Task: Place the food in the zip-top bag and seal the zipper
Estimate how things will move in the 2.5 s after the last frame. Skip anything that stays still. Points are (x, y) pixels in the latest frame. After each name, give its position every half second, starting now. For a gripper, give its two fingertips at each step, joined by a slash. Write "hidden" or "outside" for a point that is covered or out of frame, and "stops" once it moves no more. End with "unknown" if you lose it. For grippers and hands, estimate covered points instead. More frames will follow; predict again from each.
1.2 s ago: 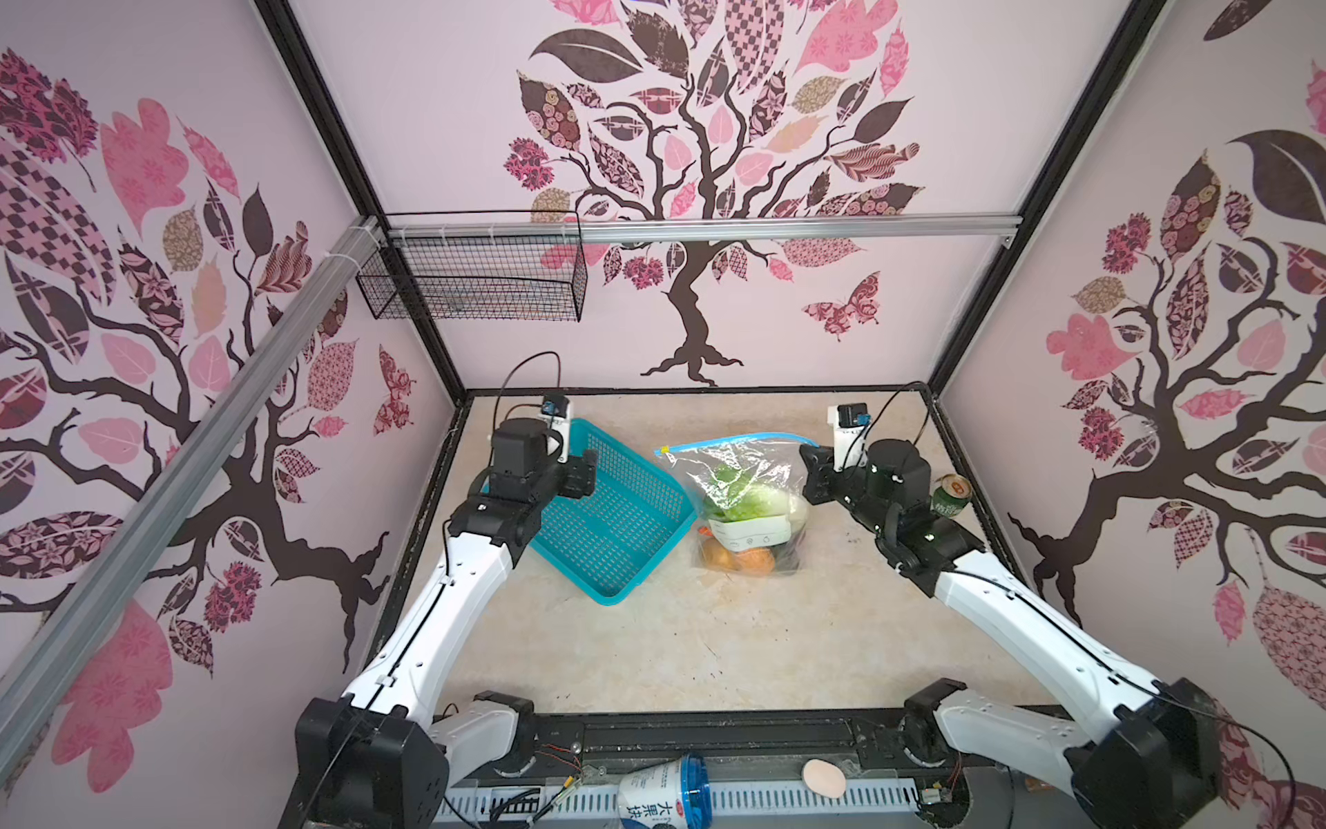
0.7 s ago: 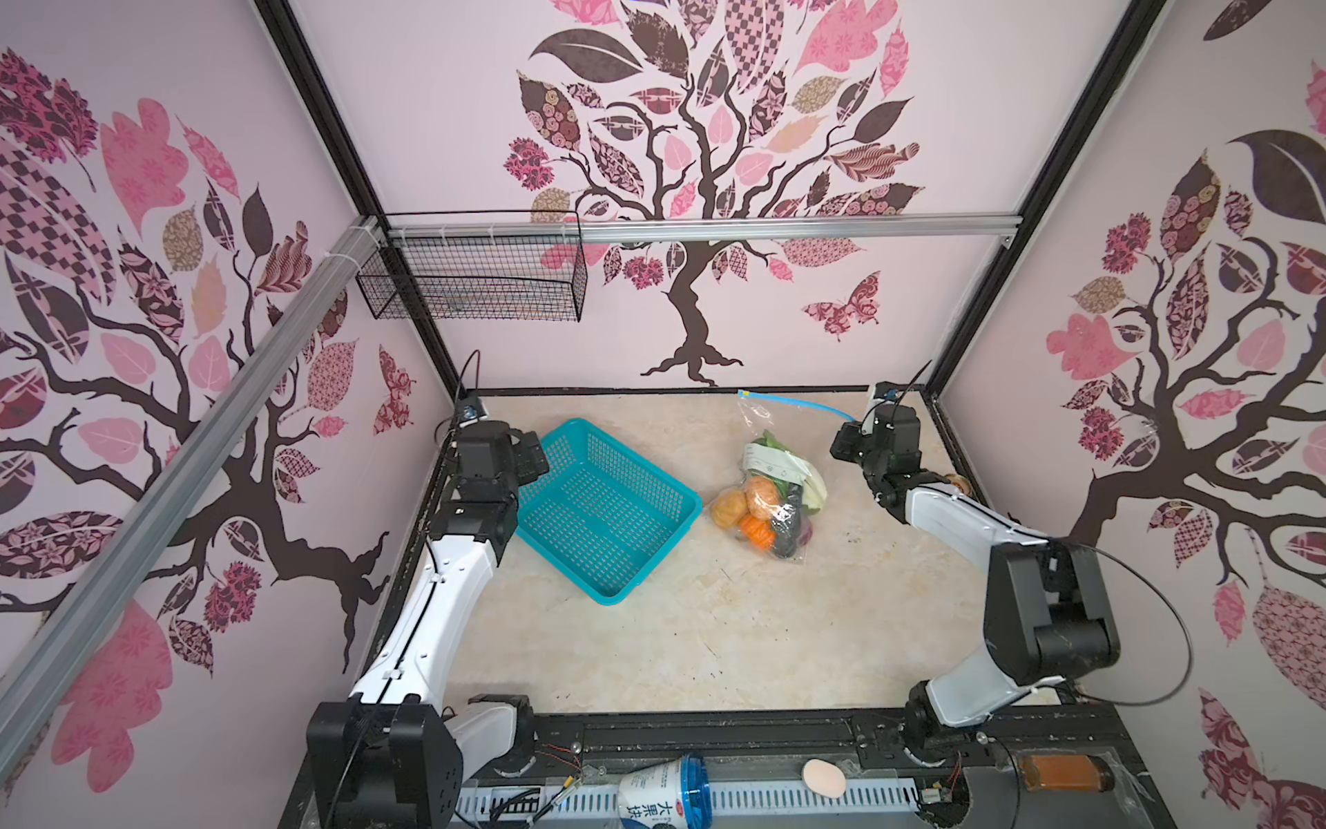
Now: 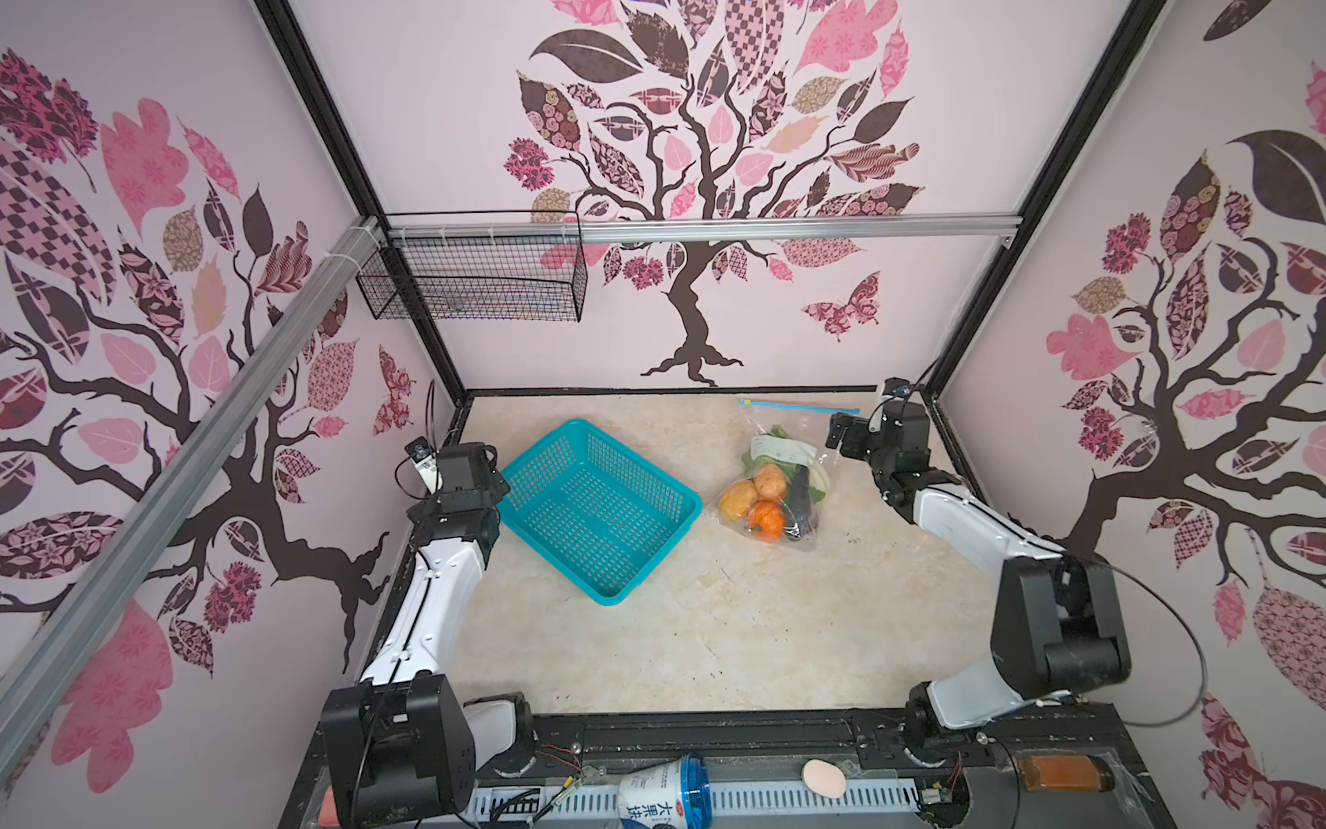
teal plastic basket: (597, 508) (597, 508) (634, 485) (653, 473) stops
robot's left gripper: (428, 506)/(476, 473) (494, 533)/(530, 498) (573, 465)/(609, 447) (539, 439)/(586, 428) (487, 515)/(537, 504) (509, 505)/(558, 498)
robot's right gripper: (832, 417)/(878, 427) (853, 498)/(903, 508) (846, 506)/(896, 509) (841, 494)/(890, 496) stops

